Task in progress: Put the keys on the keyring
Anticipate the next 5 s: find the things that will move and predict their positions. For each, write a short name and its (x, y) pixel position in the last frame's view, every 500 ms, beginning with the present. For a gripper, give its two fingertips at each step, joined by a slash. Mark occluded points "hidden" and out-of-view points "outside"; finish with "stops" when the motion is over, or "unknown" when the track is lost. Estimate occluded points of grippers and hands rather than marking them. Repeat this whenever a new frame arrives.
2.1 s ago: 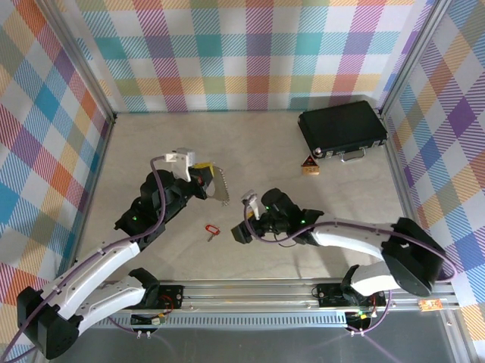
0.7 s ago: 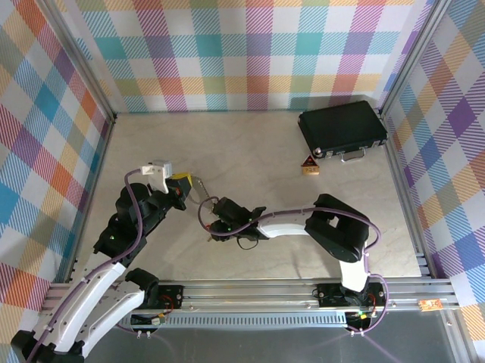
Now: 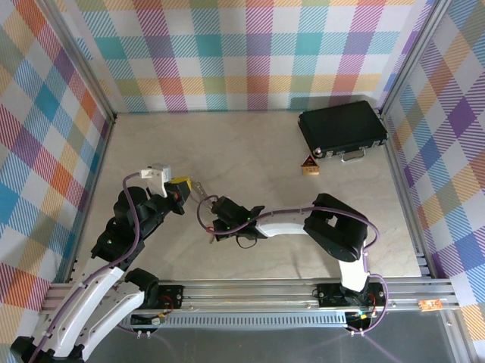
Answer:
metal plate with keyrings: (199, 194) (207, 202) (224, 222) (233, 231) (235, 236) (236, 238) (234, 233) (230, 232) (230, 233) stops
key with red tag: (213, 233) (249, 242) (271, 249) (271, 250) (271, 250) (272, 250) (272, 250) (271, 248) (269, 246) (271, 243) (272, 242)
robot's left gripper: (187, 179)/(187, 179) (198, 186)/(198, 186) (223, 209)/(223, 210) (231, 218)/(231, 218) (230, 222)/(230, 223) (229, 222)/(229, 222) (229, 222)/(229, 222) stops
robot's right gripper: (218, 228)/(218, 228) (251, 234)/(251, 234) (276, 240)/(276, 240) (277, 239)/(285, 237) (275, 239)/(283, 237) (275, 243)/(280, 242) (277, 243)/(278, 243) (276, 240)/(276, 240) (269, 234)/(269, 234) (271, 235)/(280, 233) (278, 223)/(289, 222)

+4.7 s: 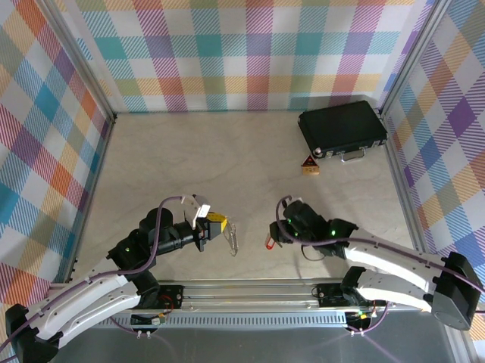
metal plate with keyrings: (230, 237) (232, 235) (234, 234) (232, 232) (233, 236) (232, 238) (231, 234) (233, 234) (233, 234) (233, 236) (239, 243)
key with red tag: (272, 242) (272, 242) (273, 241) (273, 241) (273, 242) (273, 242) (274, 242) (274, 242) (272, 238) (266, 234) (253, 236)
robot's left gripper: (226, 219)/(226, 220) (226, 220)/(226, 221) (229, 222)/(229, 222) (229, 222)/(229, 223) (229, 223)/(229, 223) (229, 223)/(229, 223) (229, 223)/(229, 223) (229, 223)/(229, 223) (229, 223)/(229, 223) (231, 224)/(231, 225) (235, 231)/(236, 231)
robot's right gripper: (274, 228)/(286, 226) (277, 224)/(287, 223) (273, 232)/(280, 231) (272, 233)/(277, 232) (273, 234)/(276, 233) (275, 234)/(276, 234) (274, 234)/(277, 234) (275, 234)/(276, 234) (274, 230)/(274, 230) (267, 226)/(267, 226) (256, 232)/(256, 232)

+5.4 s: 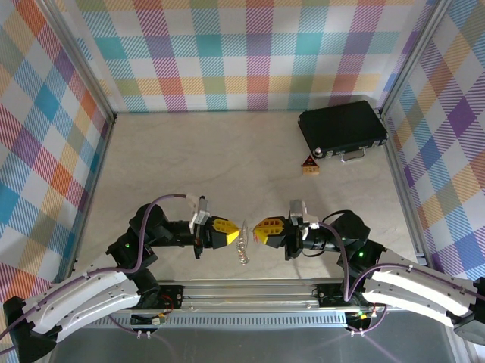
key with red tag: (255, 235) (250, 233) (249, 231) stops
robot's right gripper: (255, 230)/(255, 230) (252, 228)/(252, 228) (250, 227)/(250, 227) (250, 226)/(250, 226) stops

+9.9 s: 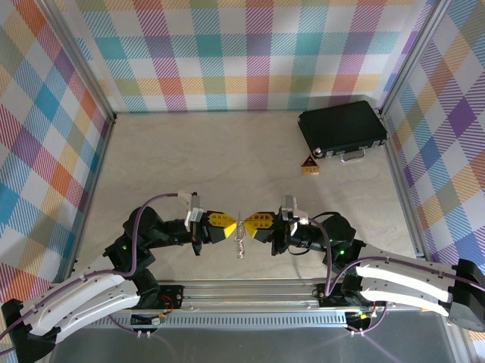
key with red tag: (245, 228) (244, 230) (243, 233) (243, 236) (244, 238) stops
robot's right gripper: (246, 222)/(246, 222) (244, 224)/(244, 224) (243, 228)/(243, 228) (242, 231)/(242, 231) (244, 232)/(244, 232) (245, 235)/(245, 235) (246, 237)/(246, 237) (247, 238)/(247, 238) (249, 241)/(249, 241) (252, 235)/(252, 228) (244, 236)/(245, 226)

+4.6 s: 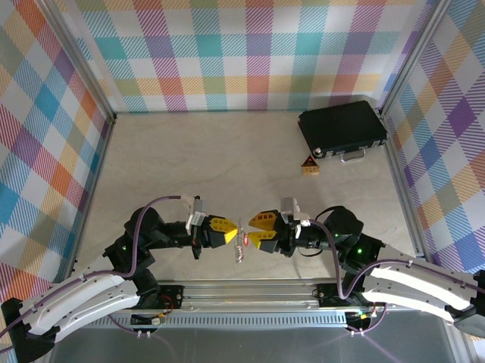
robot's right gripper: (249, 235)/(249, 225) (243, 237)/(244, 227) (243, 234)/(243, 231) (243, 232)/(243, 232) (244, 232)/(244, 232) (246, 237)/(246, 231) (248, 234)/(251, 220) (246, 234)/(248, 223) (243, 236)/(244, 227) (242, 233)/(242, 229) (241, 233)/(241, 233)

